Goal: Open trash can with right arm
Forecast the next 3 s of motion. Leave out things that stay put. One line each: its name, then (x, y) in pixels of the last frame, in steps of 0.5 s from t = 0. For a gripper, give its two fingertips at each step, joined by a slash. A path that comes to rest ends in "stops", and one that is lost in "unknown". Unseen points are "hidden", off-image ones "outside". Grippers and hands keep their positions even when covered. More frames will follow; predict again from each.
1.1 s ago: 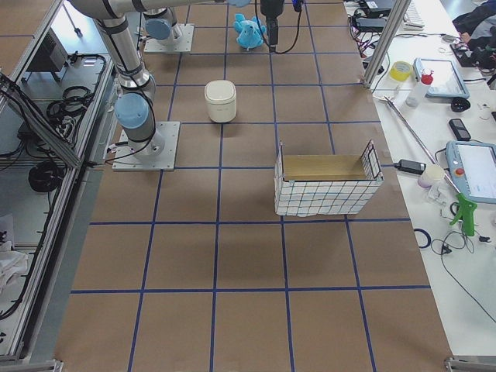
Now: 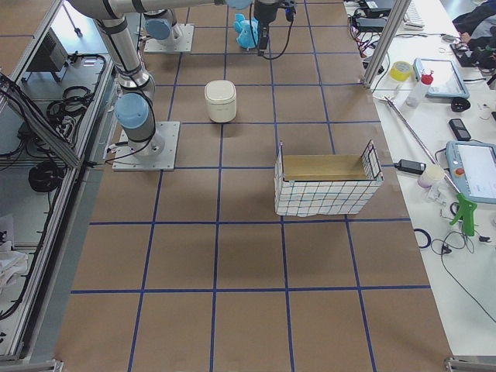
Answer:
cream trash can lid: (220, 88) (220, 88) (220, 88) (219, 84) (219, 79) stops
black gripper: (261, 56)/(261, 56) (240, 75)/(240, 75) (221, 91)/(221, 91) (234, 79)/(234, 79) (246, 66)/(246, 66) (258, 57)/(258, 57) (268, 54)/(268, 54)

